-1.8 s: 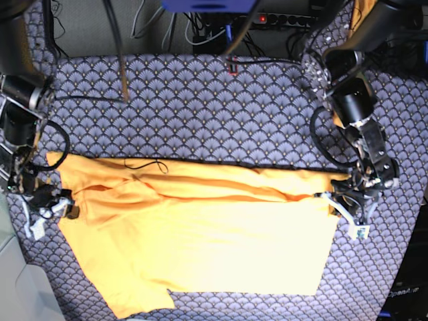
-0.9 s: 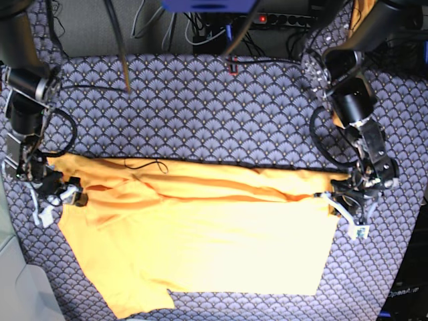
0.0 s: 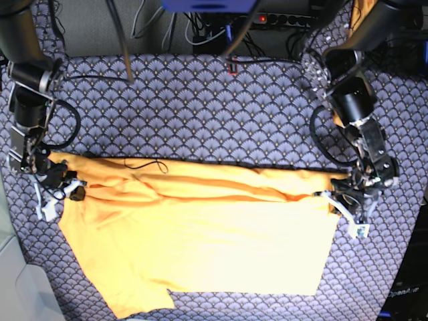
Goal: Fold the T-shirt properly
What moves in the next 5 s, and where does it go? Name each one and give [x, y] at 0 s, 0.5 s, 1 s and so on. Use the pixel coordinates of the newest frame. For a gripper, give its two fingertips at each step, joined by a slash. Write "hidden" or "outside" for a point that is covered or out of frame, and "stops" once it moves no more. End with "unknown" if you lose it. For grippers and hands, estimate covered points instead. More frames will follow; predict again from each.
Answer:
yellow T-shirt: [194, 230] [194, 231] [195, 233] [195, 237] [196, 241] stops
robot's left gripper: [331, 210]/[330, 210] [332, 219]/[331, 219] [332, 231]/[331, 231] [341, 242]/[340, 242] [344, 242]/[343, 242] [343, 242]/[342, 242] [351, 220]/[329, 223] [355, 195]/[333, 198] [351, 193]/[330, 198] [340, 188]/[322, 193] [335, 185]/[334, 186]
robot's right gripper: [84, 196]/[83, 196] [84, 215]/[82, 214] [83, 219]/[81, 219] [82, 225]/[80, 225] [77, 237]/[76, 237] [80, 238]/[72, 237] [72, 226]/[59, 225] [62, 199]/[50, 196] [64, 196]/[52, 193] [63, 198]/[51, 195] [55, 207]/[43, 204]

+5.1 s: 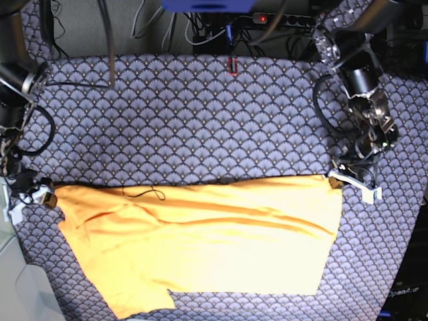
yellow T-shirt: [196, 241] [197, 240] [199, 238] [200, 236] [203, 229] [205, 219] [205, 202] [204, 182] [203, 166] stops
robot's left gripper: [335, 185]/[334, 186] [337, 185]/[336, 185] [343, 184]/[341, 184] [344, 184]/[343, 184] [356, 176]/[354, 177] [359, 167]/[358, 167] [372, 150]/[371, 150] [368, 128]/[367, 128] [369, 107]/[367, 106] [369, 102]/[367, 102] [368, 100]/[367, 99]
robot's right gripper: [56, 207]/[44, 203] [64, 206]/[53, 203] [69, 196]/[58, 192] [69, 192]/[68, 191] [59, 176]/[57, 175] [60, 162]/[58, 163] [56, 141]/[54, 141] [48, 116]/[46, 117] [48, 100]/[46, 100] [48, 97]/[46, 97] [48, 97]/[47, 97]

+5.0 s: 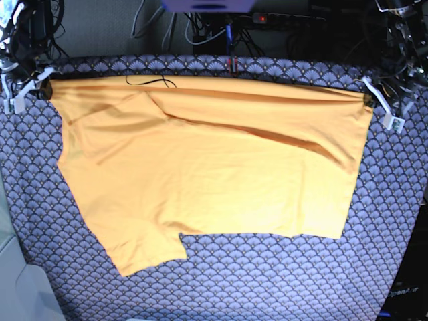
robot's left gripper: [368, 100]/[367, 99] [371, 100]/[364, 98] [382, 102]/[356, 96] [398, 105]/[372, 104] [406, 138]/[379, 138] [405, 144]/[379, 145] [388, 213]/[360, 207] [379, 218]/[352, 212] [379, 208]/[352, 202] [376, 217]/[348, 211] [347, 233]/[320, 234]
robot's right gripper: [48, 97]/[47, 97] [53, 92]/[40, 93] [34, 91]/[21, 89] [20, 120]/[7, 119] [31, 180]/[16, 181] [59, 197]/[45, 199] [91, 226]/[79, 227] [96, 229]/[84, 228] [96, 210]/[84, 209] [98, 207]/[96, 207] [98, 210]/[97, 210]

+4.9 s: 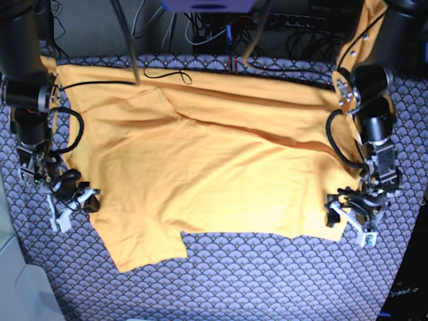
yellow T-shirt: [206, 160] [206, 160] [206, 160] [206, 160] [206, 160] [206, 160] [206, 160] [206, 161] [205, 162] [207, 153] [206, 143]
robot's left gripper: [355, 224]/[328, 223] [350, 234]/[323, 238] [352, 216]/[327, 223] [350, 217]/[335, 221] [338, 217]/[338, 217] [353, 214]/[337, 219] [349, 215]/[333, 219] [336, 217]/[335, 217] [338, 214]/[337, 214] [350, 202]/[348, 202] [360, 189]/[358, 189]
robot's right gripper: [98, 210]/[97, 210] [97, 210]/[95, 210] [94, 210]/[93, 210] [94, 210]/[93, 210] [94, 210]/[93, 210] [95, 210]/[93, 210] [95, 210]/[93, 210] [95, 210]/[93, 210] [94, 209]/[92, 209] [90, 203]/[89, 203] [85, 191]/[84, 192]

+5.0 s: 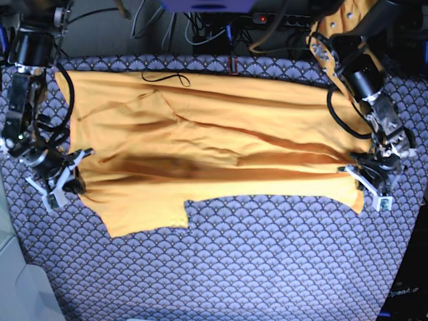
yellow T-shirt: [206, 143] [207, 133] [209, 124] [211, 117] [213, 115] [213, 113] [213, 112] [213, 112] [215, 112] stops
robot's left gripper: [360, 189]/[358, 189] [378, 177]/[377, 177] [373, 160]/[372, 160] [372, 143]/[370, 143] [372, 141]/[371, 141] [372, 139]/[371, 139] [372, 138]/[371, 138] [390, 129]/[367, 128] [402, 120]/[380, 123] stops
robot's right gripper: [85, 191]/[84, 192] [81, 172]/[80, 172] [65, 146]/[63, 147] [70, 123]/[68, 124] [76, 105]/[74, 106] [79, 94]/[78, 94] [73, 90]/[71, 90] [80, 83]/[66, 86] [46, 92]/[29, 92] [64, 120]/[46, 123] [93, 153]/[76, 159]

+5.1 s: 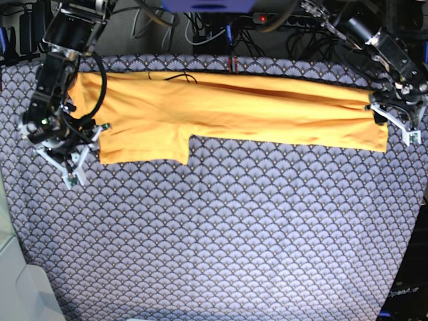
robot's right gripper: [98, 150]/[81, 156] [121, 155]/[105, 161] [113, 168]/[97, 174] [116, 160]/[100, 165] [105, 159]/[103, 159] [101, 149]/[99, 149] [119, 118]/[117, 119] [120, 93]/[119, 94] [93, 105]/[92, 106] [84, 114]/[82, 115] [90, 105]/[75, 110]

